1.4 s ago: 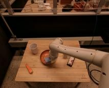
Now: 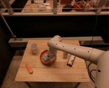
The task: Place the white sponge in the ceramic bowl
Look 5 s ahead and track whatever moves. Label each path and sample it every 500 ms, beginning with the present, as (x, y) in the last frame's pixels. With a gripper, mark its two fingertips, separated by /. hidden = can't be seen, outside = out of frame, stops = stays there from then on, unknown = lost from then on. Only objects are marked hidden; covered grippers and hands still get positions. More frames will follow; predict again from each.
blue sponge: (46, 59) (46, 58) (46, 57) (46, 57) (45, 57) (46, 58) (45, 57) (44, 56) (45, 58) (44, 57) (44, 57)
robot's right gripper: (50, 61)/(49, 59) (50, 61)/(49, 59) (49, 60)/(48, 58) (49, 61)/(47, 57) (49, 60)/(47, 57) (49, 61)/(46, 56) (48, 60)/(47, 57) (48, 60)/(46, 57) (49, 61)/(45, 55) (48, 60)/(45, 56) (47, 60)/(45, 56)

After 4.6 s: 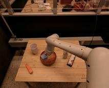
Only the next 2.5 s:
robot's right gripper: (48, 60)/(45, 56) (47, 60)/(45, 56) (47, 60)/(44, 56) (46, 59)/(45, 57) (46, 58)/(45, 56) (48, 60)/(44, 54)

